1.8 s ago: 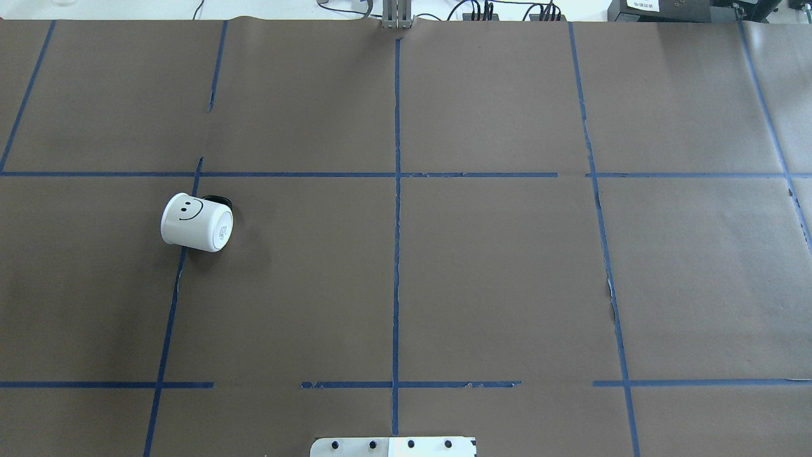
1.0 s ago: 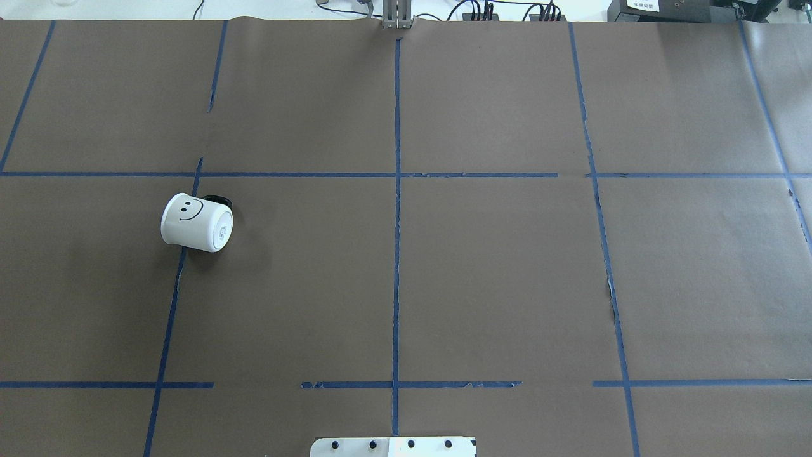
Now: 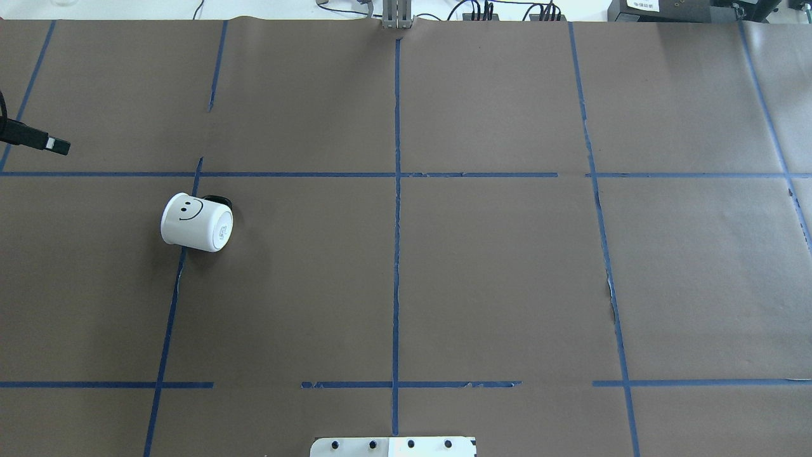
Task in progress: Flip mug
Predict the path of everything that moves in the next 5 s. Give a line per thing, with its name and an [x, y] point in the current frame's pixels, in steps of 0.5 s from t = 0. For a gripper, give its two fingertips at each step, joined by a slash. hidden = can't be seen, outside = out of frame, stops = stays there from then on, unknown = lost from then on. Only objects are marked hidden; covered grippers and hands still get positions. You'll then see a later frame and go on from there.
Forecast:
robot's left gripper: [40, 140]/[69, 150] [90, 160]/[117, 165] [107, 180]/[132, 177] [118, 195]/[142, 186] [150, 206]/[172, 193] [170, 209]/[191, 195] [180, 213]/[201, 200] [187, 217]/[205, 206] [196, 216]/[206, 210] [207, 211]/[208, 210] [218, 207]/[219, 206]

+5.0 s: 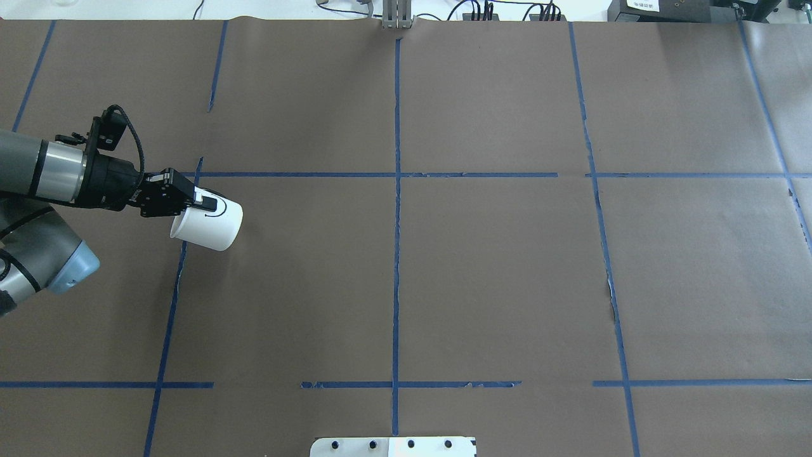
white smiley mug: [207, 220] [231, 208] [281, 198] [333, 189] [364, 187] [396, 202] [396, 218] [394, 232] stops
robot's left gripper: [216, 207]/[218, 206] [241, 195]/[242, 193] [288, 180]/[289, 178] [351, 172]/[353, 171] [388, 176]/[391, 176] [419, 195]/[422, 195] [418, 213]/[421, 213] [415, 233]/[417, 234] [408, 235]/[427, 240] [399, 222]/[447, 234] [364, 166]/[417, 180]

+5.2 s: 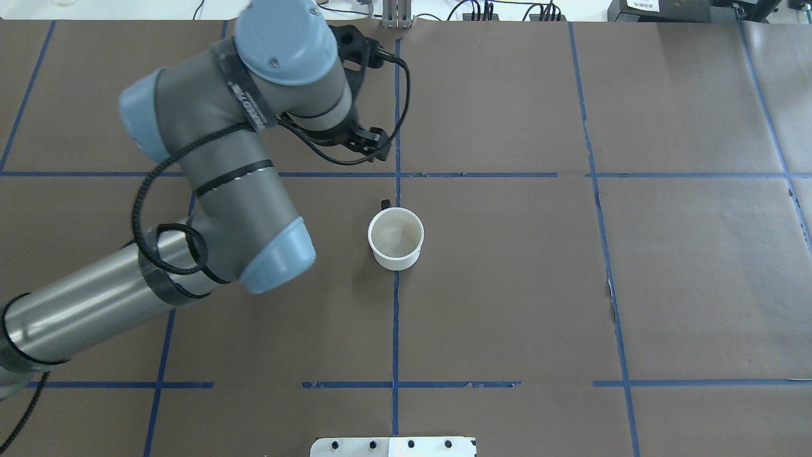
robot's left gripper: [323, 139]/[374, 157] [219, 104]/[265, 127] [82, 100]/[126, 118] outside outside outside outside outside outside stops

